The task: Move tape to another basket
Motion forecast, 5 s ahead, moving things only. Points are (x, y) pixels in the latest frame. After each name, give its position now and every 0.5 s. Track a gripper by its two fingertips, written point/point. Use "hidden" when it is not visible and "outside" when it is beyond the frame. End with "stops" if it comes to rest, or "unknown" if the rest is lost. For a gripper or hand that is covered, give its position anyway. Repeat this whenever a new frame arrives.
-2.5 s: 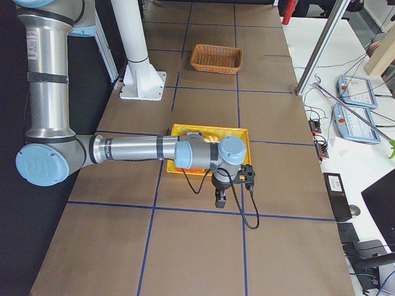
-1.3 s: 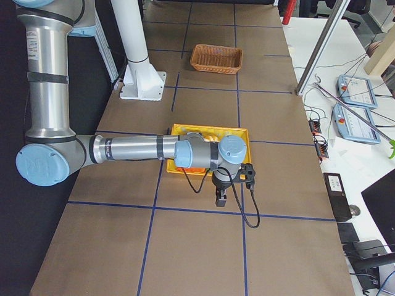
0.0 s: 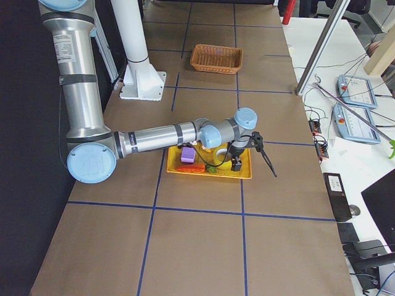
yellow tape roll: (223, 158) (223, 158) (223, 158) (223, 158) (228, 144) (232, 125) (227, 97) (219, 78) (210, 59) (203, 43) (198, 33)
robot's left gripper: outside outside outside outside outside outside (224, 1)/(225, 1) (224, 16)/(225, 15) (222, 25)/(223, 23) (214, 27)/(217, 18) (202, 24)/(208, 9)
robot's right gripper: (228, 154)/(233, 170) (226, 152)/(231, 168) (224, 157)/(229, 171) (224, 163)/(227, 170) (228, 156)/(230, 159) (233, 129)/(233, 132) (223, 98)/(223, 102) (211, 76)/(210, 79) (204, 63)/(203, 66) (200, 51)/(199, 55) (194, 42)/(194, 46)

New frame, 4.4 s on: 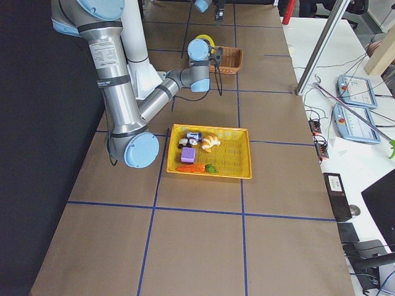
yellow tape roll: (204, 45) (199, 36) (194, 26) (192, 24) (190, 24) (189, 25) (190, 25) (192, 26) (194, 27) (205, 46) (211, 53)
robot's left gripper: (217, 27)/(219, 20) (205, 25)/(210, 11) (196, 23)/(202, 7) (195, 21)/(201, 3) (193, 21)/(199, 3) (191, 21)/(197, 6) (194, 18)/(196, 12) (196, 15)/(196, 15) (198, 20)/(198, 20) (206, 44)/(206, 44) (215, 55)/(215, 55)
robot's right gripper: (201, 54)/(200, 57) (195, 44)/(195, 48) (193, 36)/(192, 40) (189, 33)/(188, 36) (187, 33)/(186, 36) (186, 33)/(185, 36) (187, 32)/(186, 37) (189, 29)/(185, 44) (196, 37)/(191, 53) (210, 62)/(205, 78) (217, 78)/(213, 94)

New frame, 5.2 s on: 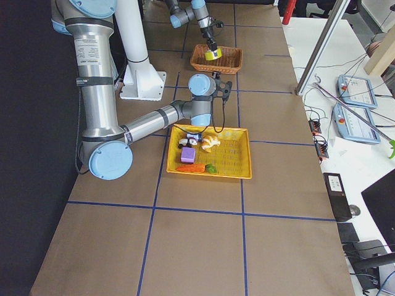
robot's left gripper: (216, 56)/(216, 56) (216, 56)/(216, 56) (216, 58)/(216, 58) (216, 61)/(216, 61) (213, 64)/(213, 65) (220, 50)/(221, 56) (229, 17)/(228, 25) outside outside outside outside
robot's right gripper: (219, 80)/(214, 97) (219, 81)/(215, 98) (221, 84)/(216, 100) (222, 87)/(217, 103) (222, 88)/(217, 105) (224, 89)/(219, 105) (234, 103)/(230, 121) (232, 136)/(232, 156) (219, 171)/(223, 193) (206, 180)/(210, 202) (205, 177)/(208, 199)

